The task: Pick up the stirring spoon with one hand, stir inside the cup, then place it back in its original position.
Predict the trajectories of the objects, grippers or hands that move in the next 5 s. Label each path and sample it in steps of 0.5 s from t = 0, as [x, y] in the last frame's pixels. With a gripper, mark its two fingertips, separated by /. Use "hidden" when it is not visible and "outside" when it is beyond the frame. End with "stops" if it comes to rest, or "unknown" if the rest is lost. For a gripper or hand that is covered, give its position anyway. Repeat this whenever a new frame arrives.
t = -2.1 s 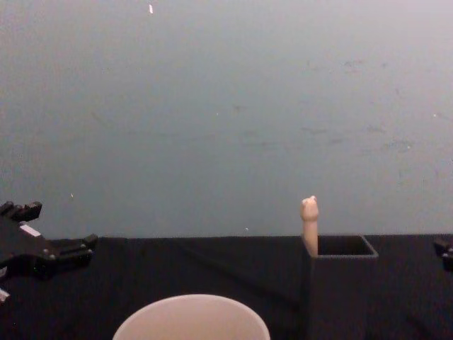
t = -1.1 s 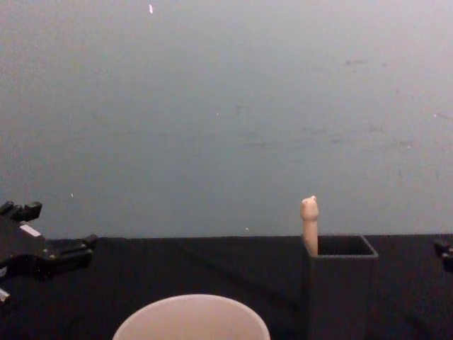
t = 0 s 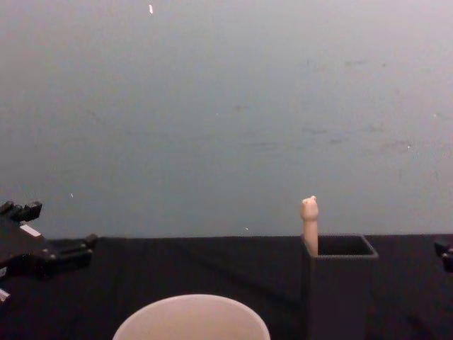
metal spoon with wooden handle: [312, 271] [312, 271] [312, 271] [312, 271] [312, 271] [312, 271] [312, 271] [312, 271] [313, 271] [316, 270] [323, 266]
robot's right gripper: [442, 246]/outside [444, 242]/outside [425, 203]/outside [374, 213]/[418, 191] [324, 242]/[366, 214] [293, 232]/[336, 208] [281, 230]/[323, 208] [278, 229]/[321, 206] [282, 227]/[317, 208] [293, 221]/[309, 213] [299, 218]/[306, 214]

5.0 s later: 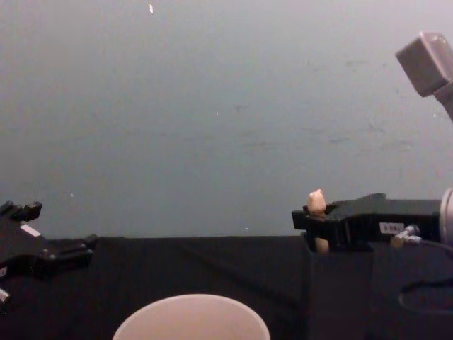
metal spoon with wooden handle: [323, 266] [324, 229] [323, 158] [293, 134] [240, 176] [220, 224] [209, 252] [205, 270] [205, 285] [211, 292] [217, 302]
robot's right gripper: [299, 218]/[306, 214] [301, 186]/[309, 183] [307, 94]/[316, 92] [273, 66]/[282, 64] [210, 117]/[220, 114] [195, 164]/[205, 160] [191, 191]/[200, 185] [186, 213]/[195, 207] [186, 229]/[196, 223] [192, 236]/[201, 230] [199, 244]/[208, 237]

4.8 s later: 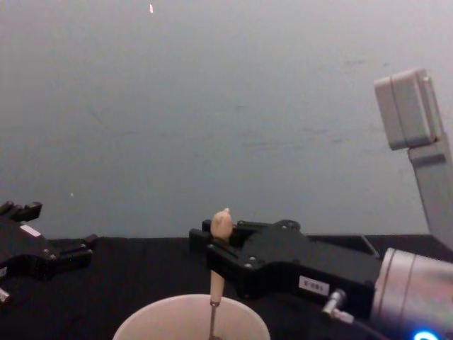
metal spoon with wooden handle: [216, 294] [218, 314] [190, 315] [185, 302] [203, 297] [219, 303] [222, 310] [199, 316] [191, 304] [200, 303] [214, 305]
robot's right gripper: [197, 237]/[206, 230] [197, 254]/[206, 247] [169, 254]/[179, 246] [160, 245]/[169, 238] [185, 240]/[194, 234] [205, 247]/[214, 241] [207, 250]/[216, 243] [182, 253]/[192, 245] [168, 245]/[177, 237] [191, 232]/[200, 225] [208, 237]/[217, 231]

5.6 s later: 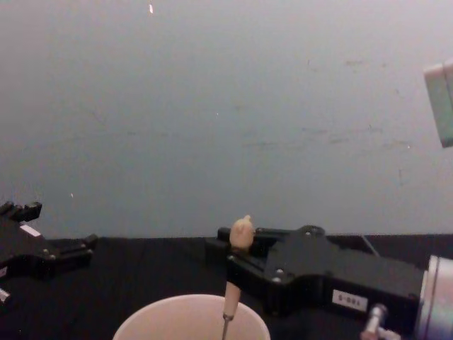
metal spoon with wooden handle: [230, 308] [216, 306] [201, 303] [192, 300] [205, 294] [217, 289] [217, 231] [226, 191] [284, 136] [334, 135] [342, 160]
robot's right gripper: [213, 246]/[222, 238] [193, 259]/[202, 250] [165, 251]/[175, 242] [174, 241]/[184, 234] [198, 240]/[207, 233] [201, 231]/[210, 225] [198, 170]/[208, 164] [211, 127]/[221, 121] [274, 69]/[283, 65] [330, 84]/[339, 80] [337, 113]/[346, 109]

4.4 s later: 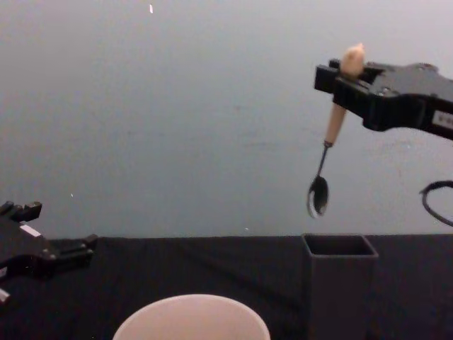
metal spoon with wooden handle: [332, 130] [340, 155] [344, 181] [341, 213] [339, 244] [337, 260] [332, 266] [326, 272] [323, 274] stops
robot's right gripper: [323, 76]/[332, 72] [337, 113]/[346, 108] [333, 125]/[342, 120] [330, 160]/[338, 156] [328, 193]/[337, 189] [325, 207]/[333, 203] [323, 215]/[332, 211] [321, 215]/[333, 209] [308, 219]/[342, 202] [302, 224]/[349, 200] [353, 152]/[407, 139]

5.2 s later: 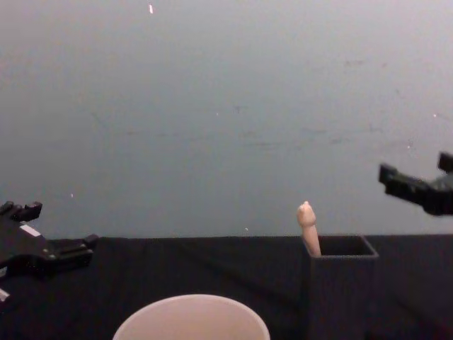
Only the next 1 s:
robot's right gripper: [386, 173]/[444, 161] [392, 254]/[448, 237] [391, 251]/[448, 234]

